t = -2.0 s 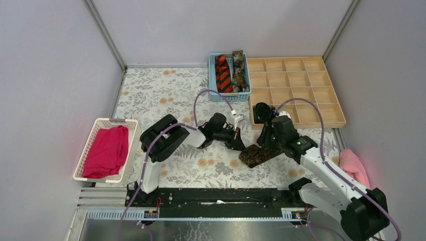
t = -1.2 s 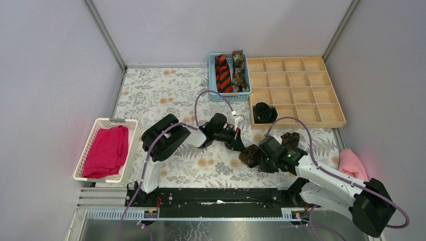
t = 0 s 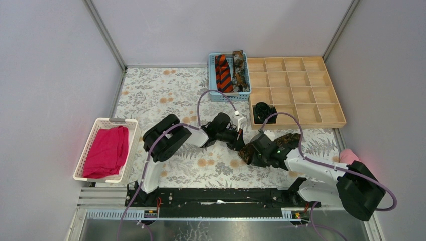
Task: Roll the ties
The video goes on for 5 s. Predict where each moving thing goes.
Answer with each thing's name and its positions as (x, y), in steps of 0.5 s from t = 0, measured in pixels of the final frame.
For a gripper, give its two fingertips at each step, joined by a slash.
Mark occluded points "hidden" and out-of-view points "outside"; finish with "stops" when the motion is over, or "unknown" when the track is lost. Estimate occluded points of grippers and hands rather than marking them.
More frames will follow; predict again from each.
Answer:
robot's left gripper: (248, 150)/(248, 150) (249, 140)/(249, 140) (252, 142)/(252, 142) (255, 149)/(255, 149) (254, 146)/(254, 146) (249, 142)/(249, 142) (255, 152)/(255, 152) (253, 148)/(253, 148) (247, 136)/(247, 136) (239, 138)/(239, 138) (238, 141)/(238, 141)
robot's right gripper: (252, 163)/(252, 163) (261, 168)/(261, 168) (265, 165)/(265, 165) (263, 158)/(263, 158) (263, 159)/(263, 159) (259, 165)/(259, 165) (254, 161)/(254, 161) (256, 162)/(256, 162) (261, 157)/(261, 157) (253, 160)/(253, 160) (242, 158)/(242, 158)

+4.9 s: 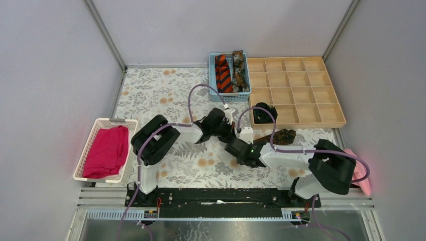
brown floral tie: (270, 140) (267, 140) (268, 140) (266, 139) (260, 139) (264, 140) (266, 140) (266, 140) (264, 140) (261, 138) (260, 138)
robot's left gripper: (238, 141)/(238, 141) (238, 143)/(238, 143) (241, 121)/(242, 122) (208, 108)/(208, 108) (201, 116)/(201, 116) (229, 121)/(229, 121) (243, 132)/(243, 132) (241, 136)/(241, 136) (227, 119)/(227, 119) (227, 126)/(227, 126) (233, 135)/(233, 135)
robot's right gripper: (242, 158)/(242, 158) (238, 154)/(238, 154) (246, 157)/(246, 157) (238, 144)/(248, 142) (232, 148)/(240, 144) (248, 164)/(252, 164) (248, 156)/(248, 156) (242, 150)/(242, 150) (239, 154)/(239, 154) (231, 151)/(231, 151) (231, 150)/(231, 150)

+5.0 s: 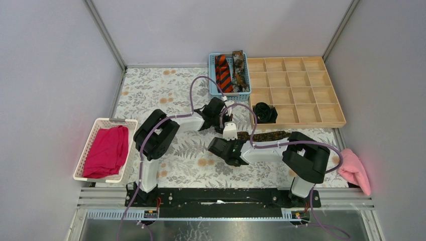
brown floral tie: (260, 138) (260, 138) (258, 138) (256, 137) hidden hidden hidden hidden (248, 146) (240, 146) (234, 148)
robot's left gripper: (233, 135)/(233, 135) (228, 127)/(228, 127) (196, 110)/(196, 110) (187, 112)/(188, 111) (186, 112)/(187, 111) (187, 112)/(187, 112) (188, 112)/(188, 112) (193, 115)/(193, 115) (205, 126)/(205, 126) (207, 125)/(207, 125) (212, 127)/(212, 127)
robot's right gripper: (231, 150)/(231, 150) (230, 155)/(233, 154) (221, 147)/(235, 141) (226, 140)/(237, 135) (228, 144)/(239, 139) (237, 140)/(247, 136) (241, 136)/(248, 134) (235, 138)/(241, 138) (228, 145)/(233, 146) (217, 145)/(221, 146) (223, 147)/(226, 149)

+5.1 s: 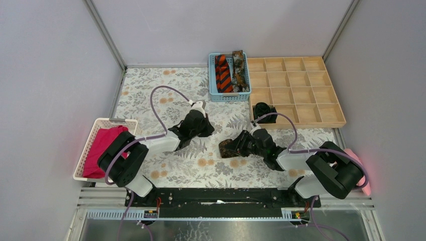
robot's left gripper: (214, 129)/(214, 129) (230, 128)/(230, 128) (243, 137)/(243, 137) (238, 148)/(238, 148) (238, 148)/(238, 148) (238, 147)/(238, 147) (236, 141)/(236, 141) (236, 131)/(236, 131) (236, 144)/(236, 144) stops
robot's right gripper: (225, 147)/(228, 149) (232, 146)/(234, 148) (233, 147)/(235, 149) (233, 148)/(235, 150) (238, 147)/(240, 149) (240, 147)/(243, 149) (239, 144)/(242, 145) (240, 144)/(243, 145) (240, 144)/(243, 145) (241, 144)/(247, 146) (243, 144)/(254, 148)

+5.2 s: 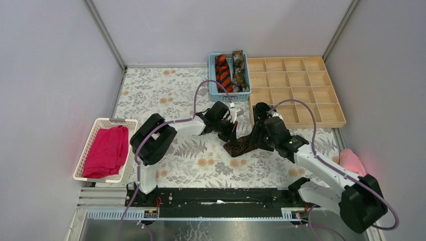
brown floral tie: (242, 146) (242, 145) (243, 144) (243, 143) (244, 143) (245, 142) (245, 139) (244, 138) hidden hidden (238, 146)
robot's left gripper: (237, 144)/(237, 144) (240, 132)/(240, 132) (230, 132)/(230, 132) (234, 135)/(234, 135) (238, 138)/(238, 138) (219, 111)/(221, 111) (184, 107)/(187, 106) (182, 110)/(185, 109) (181, 110)/(184, 109) (187, 112)/(188, 112) (198, 117)/(198, 117)
robot's right gripper: (246, 141)/(259, 144) (252, 155)/(253, 155) (250, 162)/(250, 162) (241, 151)/(241, 151) (241, 150)/(241, 150) (236, 151)/(242, 149) (223, 147)/(235, 141) (226, 146)/(236, 140) (231, 145)/(239, 140) (233, 145)/(238, 143) (225, 146)/(230, 146)

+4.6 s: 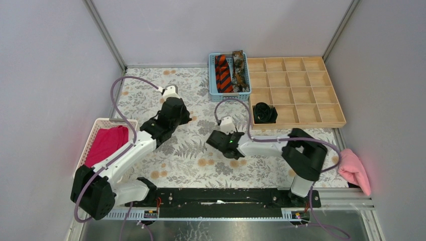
robot's left gripper: (188, 112)/(188, 112) (198, 117)/(198, 117) (211, 120)/(211, 120) (221, 124)/(221, 124) (233, 130)/(233, 130) (239, 134)/(239, 134) (244, 140)/(244, 140) (243, 142)/(243, 142) (240, 146)/(240, 146) (240, 148)/(240, 148) (242, 140)/(242, 140)
robot's right gripper: (233, 145)/(238, 143) (225, 146)/(230, 146) (227, 146)/(231, 147) (231, 145)/(234, 147) (237, 146)/(239, 148) (242, 146)/(244, 148) (243, 144)/(246, 145) (244, 143)/(247, 145) (243, 142)/(247, 145) (245, 143)/(255, 147) (251, 143)/(262, 147)

